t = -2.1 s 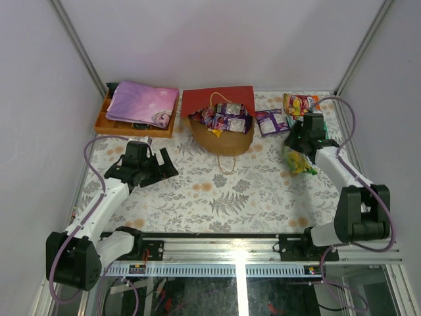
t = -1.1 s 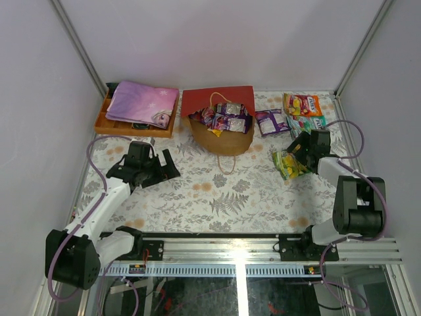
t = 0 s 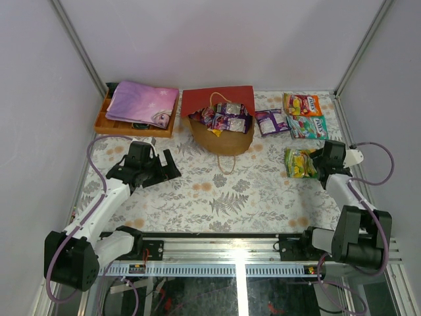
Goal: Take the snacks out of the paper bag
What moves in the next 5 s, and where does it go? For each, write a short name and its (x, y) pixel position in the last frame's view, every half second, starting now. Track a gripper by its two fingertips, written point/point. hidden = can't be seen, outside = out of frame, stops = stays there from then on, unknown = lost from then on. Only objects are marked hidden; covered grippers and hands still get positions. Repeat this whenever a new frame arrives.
yellow-green snack packet: (303, 163) (304, 163) (304, 164) (308, 162) (314, 158) (313, 155) stops
purple and white snack packet: (272, 122) (272, 122) (272, 122) (272, 122) (272, 122) (272, 122) (272, 122) (272, 123) (271, 119) (269, 112) (268, 111)
robot's left gripper: (162, 181)/(181, 174) (162, 181)/(182, 175) (163, 181)/(182, 175) (165, 182)/(184, 176) (167, 183)/(186, 178) (168, 184)/(187, 178) (168, 184)/(187, 178) (167, 184)/(187, 178) (167, 184)/(187, 179) (164, 181)/(184, 176) (181, 116)/(204, 116)
robot's right gripper: (315, 155)/(323, 170) (300, 146)/(318, 159) (296, 161)/(315, 171) (297, 157)/(316, 168) (305, 153)/(323, 165) (309, 134)/(328, 147) (280, 109)/(292, 114) (263, 125)/(274, 130) (261, 120)/(273, 126) (258, 109)/(272, 116) (269, 97)/(283, 108)

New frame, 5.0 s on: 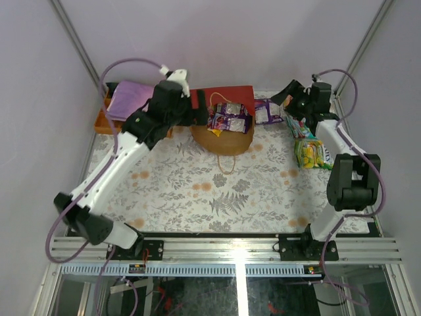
red paper bag: (219, 120) (219, 120) (219, 120) (219, 120) (220, 120) (224, 119) (225, 119) (225, 119) stops
purple and white snack packet: (232, 118) (232, 118) (232, 118) (232, 118) (232, 118) (232, 118) (232, 120) (231, 124) (218, 146) (237, 171) (264, 173)
robot's left gripper: (183, 113)/(207, 113) (198, 98)/(217, 107) (214, 102)/(217, 103) (220, 107)/(220, 107) (220, 104)/(220, 104) (219, 106)/(219, 106) (220, 110)/(220, 110) (216, 111)/(216, 111) (213, 111)/(213, 111) (212, 115)/(212, 115) (210, 121)/(210, 121)
robot's right gripper: (271, 98)/(285, 109) (268, 120)/(279, 130) (251, 131)/(264, 138) (222, 150)/(239, 152) (212, 139)/(228, 143) (218, 121)/(229, 135) (227, 119)/(229, 135) (228, 130)/(228, 130) (217, 150)/(217, 150) (239, 177)/(239, 177) (266, 175)/(266, 175)

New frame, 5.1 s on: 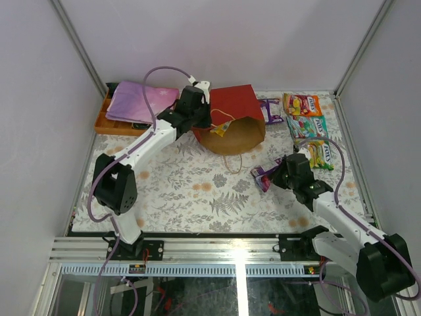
purple and white snack packet: (270, 174) (272, 170) (264, 159) (265, 157) (268, 149) (269, 139) (269, 140) (267, 141) (268, 142) (270, 146) (272, 151)
robot's left gripper: (210, 120)/(210, 120) (210, 120)/(210, 120) (209, 120)/(209, 120) (208, 120)/(208, 120) (206, 122)/(206, 122) (204, 121)/(204, 121) (203, 119)/(204, 119) stops
robot's right gripper: (269, 176)/(269, 176) (275, 174)/(275, 174) (269, 151)/(287, 157) (267, 163)/(271, 164) (270, 156)/(273, 157) (266, 144)/(272, 147) (267, 143)/(271, 144) (261, 151)/(261, 152) (264, 157)/(265, 157) (273, 163)/(273, 163) (270, 142)/(282, 145)

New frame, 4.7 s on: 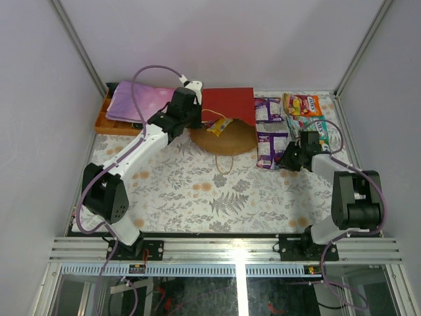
red paper bag: (223, 120) (223, 120) (222, 120) (221, 120) (219, 123) (216, 128) (213, 128) stops
small yellow snack packet: (220, 126) (220, 126) (220, 125) (220, 125) (220, 129) (220, 134) (218, 135) (216, 136) stops
robot's left gripper: (199, 119)/(200, 119) (201, 119)/(202, 119) (187, 112)/(201, 113) (193, 146)/(208, 144) (177, 142)/(197, 137) (168, 139)/(185, 136) (168, 130)/(177, 129) (171, 129)/(184, 125) (203, 153)/(213, 149) (205, 149)/(215, 145) (203, 145)/(213, 141)
robot's right gripper: (276, 163)/(279, 165) (253, 125)/(268, 125) (224, 120)/(235, 109) (215, 107)/(218, 103) (213, 108)/(213, 108) (212, 107)/(212, 107) (204, 116)/(204, 116) (206, 111)/(206, 111) (207, 112)/(207, 112) (208, 117)/(208, 117) (208, 121)/(208, 121)

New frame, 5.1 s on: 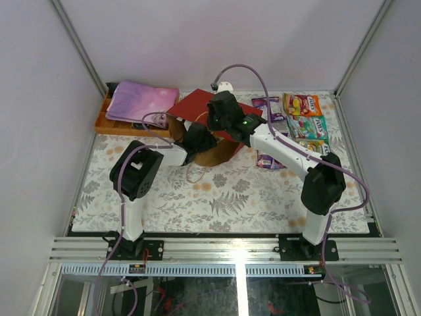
small yellow snack packet: (215, 138) (212, 141) (199, 148) (143, 147) (128, 148) (117, 149) (113, 150) (110, 150) stops
robot's left gripper: (204, 144)/(214, 139) (208, 141)/(208, 141) (196, 150)/(196, 150) (144, 149)/(144, 149) (121, 169)/(121, 169) (109, 156)/(109, 156) (102, 160)/(108, 146) (160, 137)/(171, 123) (197, 158)/(207, 147) (207, 145)/(215, 135) (204, 138)/(211, 127)
robot's right gripper: (208, 121)/(208, 121) (208, 121)/(208, 121) (209, 121)/(209, 121) (210, 120)/(210, 120) (211, 123)/(211, 123) (210, 124)/(210, 124) (211, 125)/(211, 125) (210, 122)/(210, 122) (213, 122)/(213, 122) (218, 121)/(218, 121) (214, 124)/(214, 124)

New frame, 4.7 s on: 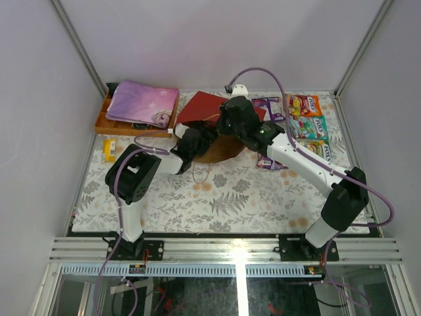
red paper bag: (218, 126) (218, 121) (219, 117) (219, 117) (217, 118) stops
purple and pink berry candy packet: hidden hidden hidden hidden (188, 132) (162, 146) (149, 156) (152, 159) stops
robot's left gripper: (208, 143)/(216, 132) (202, 135)/(208, 123) (206, 124)/(208, 119) (205, 123)/(205, 123) (194, 125)/(194, 125) (153, 135)/(153, 135) (140, 174)/(143, 162) (143, 146)/(144, 145) (154, 165)/(154, 165) (151, 143)/(151, 143) (160, 164)/(160, 164)
robot's right gripper: (217, 122)/(217, 122) (212, 127)/(212, 127) (209, 124)/(209, 124) (208, 125)/(208, 125) (209, 124)/(209, 124) (209, 123)/(209, 123) (209, 123)/(209, 123) (206, 124)/(206, 124) stops

